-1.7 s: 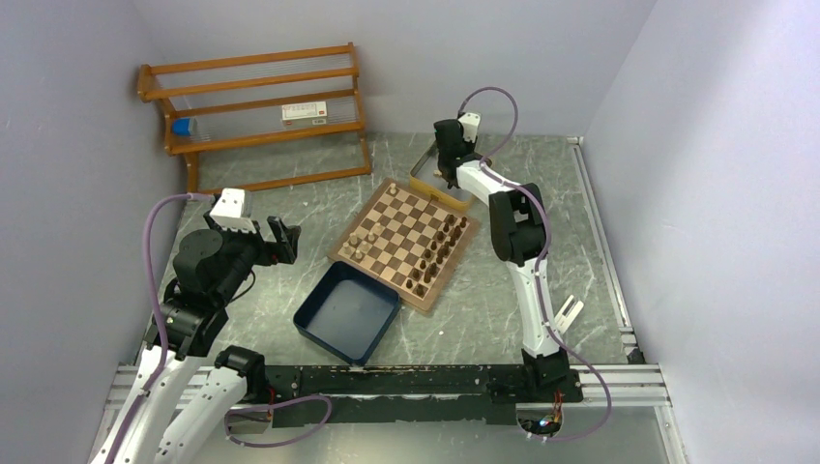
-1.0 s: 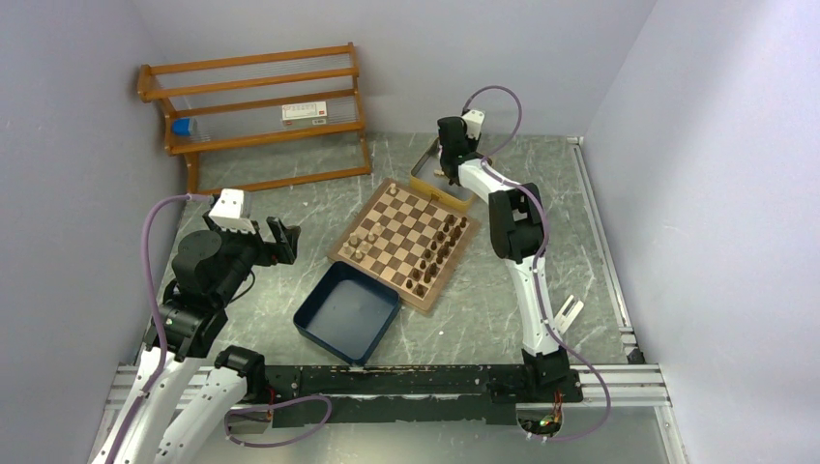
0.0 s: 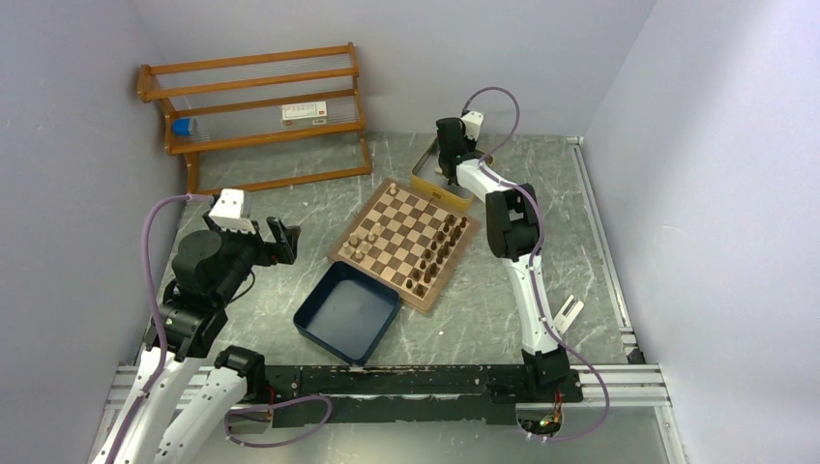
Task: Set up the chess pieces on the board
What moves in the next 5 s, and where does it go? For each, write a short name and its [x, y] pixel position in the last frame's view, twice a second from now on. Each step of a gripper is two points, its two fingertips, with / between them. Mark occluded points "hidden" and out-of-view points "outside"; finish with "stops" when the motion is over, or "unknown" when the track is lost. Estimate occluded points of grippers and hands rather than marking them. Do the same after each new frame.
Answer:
robot's right gripper: [464, 153]/[467, 154] [466, 157]/[468, 158] [465, 148]/[468, 149] [436, 168]/[439, 168] [396, 204]/[399, 203] [385, 214]/[388, 213] stops

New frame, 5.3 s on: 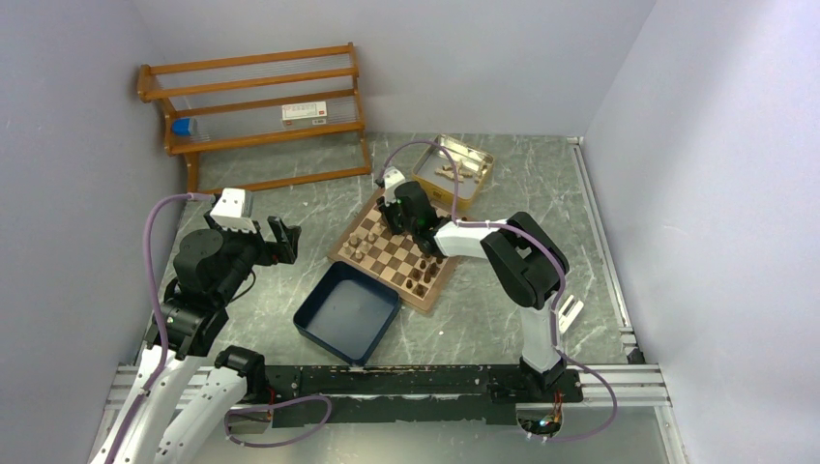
robot's right gripper: [382, 217]/[387, 214] [383, 217]/[387, 215] [382, 218]/[386, 215] [382, 218]/[386, 216] [382, 218]/[386, 216] [382, 218]/[386, 216] [381, 219]/[389, 214] [380, 201]/[390, 196] [429, 158]/[437, 156] [461, 160]/[468, 160] [459, 153]/[466, 155]

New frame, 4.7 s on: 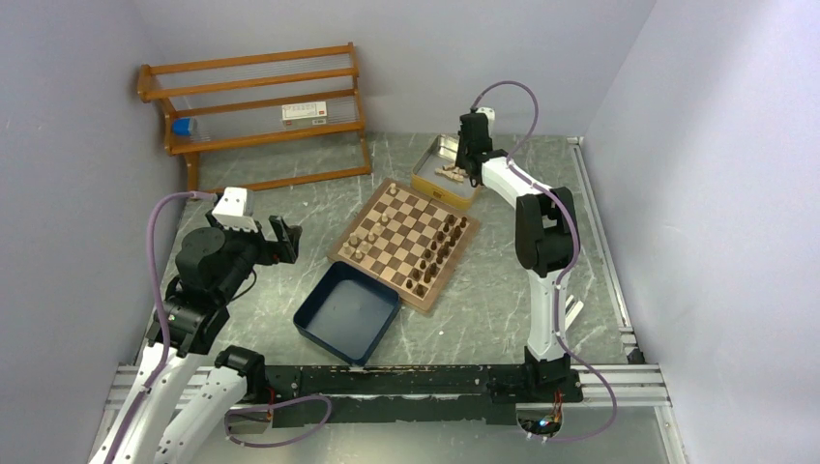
light wooden chess piece: hidden hidden hidden hidden hidden hidden hidden hidden [405, 167] [378, 188] [377, 190]
robot's left gripper: [260, 222]/[299, 226] [260, 222]/[300, 226] [260, 222]/[300, 226] [260, 222]/[300, 226] [260, 222]/[300, 226] [268, 222]/[306, 227] [307, 228]/[336, 232] [317, 210]/[343, 213] [337, 169]/[355, 169] [352, 175]/[364, 175] [364, 188]/[373, 188]
robot's right gripper: [463, 159]/[469, 160] [457, 155]/[465, 157] [458, 154]/[465, 156] [458, 163]/[464, 165] [458, 162]/[462, 162] [457, 132]/[462, 132] [455, 133]/[460, 133] [446, 145]/[451, 144] [401, 168]/[404, 164] [371, 190]/[374, 184] [367, 191]/[369, 185]

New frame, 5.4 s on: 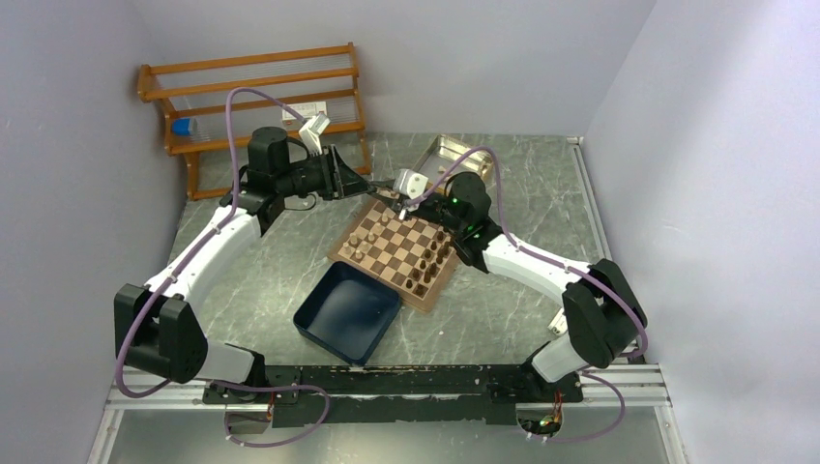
light wooden chess piece: [379, 191] hidden hidden hidden hidden hidden hidden [366, 222] stops
robot's left gripper: [368, 188]/[374, 188] [371, 191]/[372, 191] [362, 182]/[364, 182] [365, 177]/[367, 178] [369, 193]/[372, 194] [373, 203]/[375, 204] [372, 205]/[375, 206] [369, 214]/[371, 215] stops
robot's right gripper: [367, 191]/[370, 184] [366, 194]/[369, 187] [370, 218]/[393, 187] [409, 200]/[444, 196] [429, 209]/[466, 209] stops

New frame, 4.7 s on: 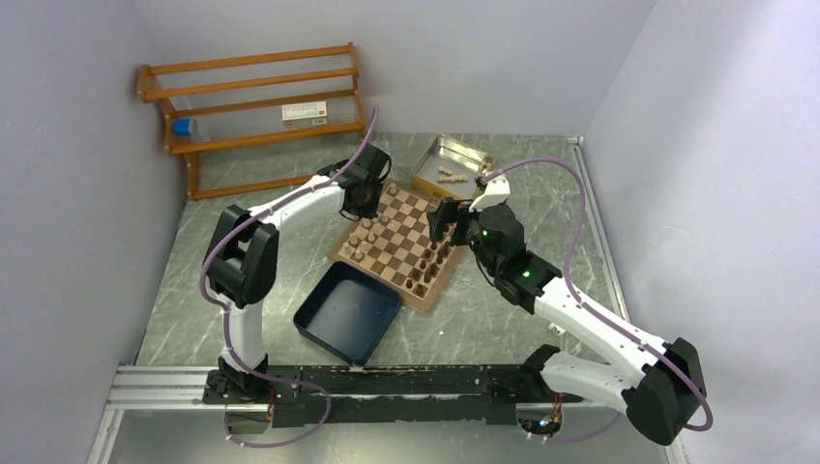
robot's left gripper: [368, 215]/[371, 216] [367, 214]/[372, 216] [365, 214]/[375, 216] [364, 212]/[378, 216] [363, 197]/[383, 201] [334, 193]/[370, 205] [318, 223]/[353, 237] stops
robot's right gripper: [429, 213]/[466, 210] [429, 212]/[465, 210] [427, 213]/[464, 210] [427, 213]/[463, 210] [424, 214]/[460, 213] [436, 179]/[461, 179] [445, 168]/[455, 168] [435, 162]/[445, 157] [435, 169]/[444, 164] [442, 168]/[447, 165] [443, 166]/[447, 164]

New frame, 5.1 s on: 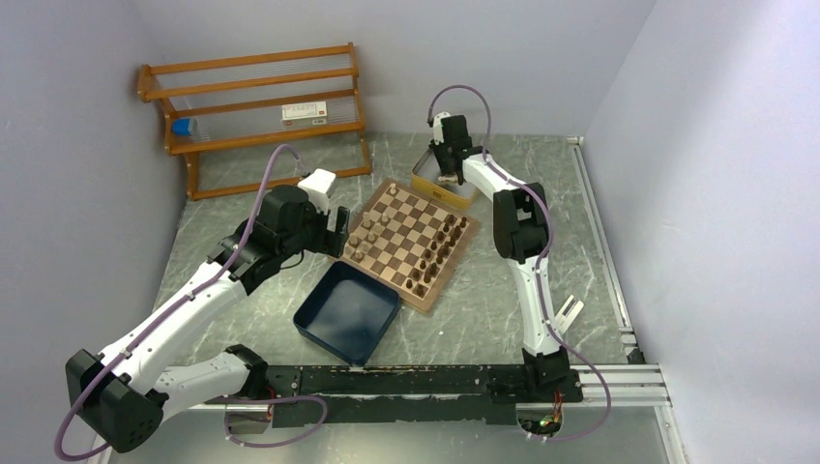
light wooden chess piece: hidden hidden [425, 150] [416, 149] [413, 146] [413, 146] [413, 155] [410, 166] [401, 177] [393, 215] [392, 215]
robot's left gripper: [315, 221]/[348, 234] [318, 216]/[350, 224] [354, 175]/[380, 176] [385, 158]/[407, 161] [403, 155]/[421, 157] [417, 156]/[422, 157] [415, 165]/[418, 166] [405, 168]/[408, 169] [397, 181]/[400, 182] [392, 214]/[394, 216] [390, 216]/[392, 218]
robot's right gripper: [445, 166]/[449, 164] [446, 143]/[451, 143] [428, 140]/[431, 143] [419, 139]/[419, 143] [416, 137]/[416, 141] [416, 139]/[415, 143] [417, 150]/[416, 154] [417, 166]/[418, 172] [412, 192]/[425, 186] [397, 219]/[404, 196] [389, 218]/[390, 209]

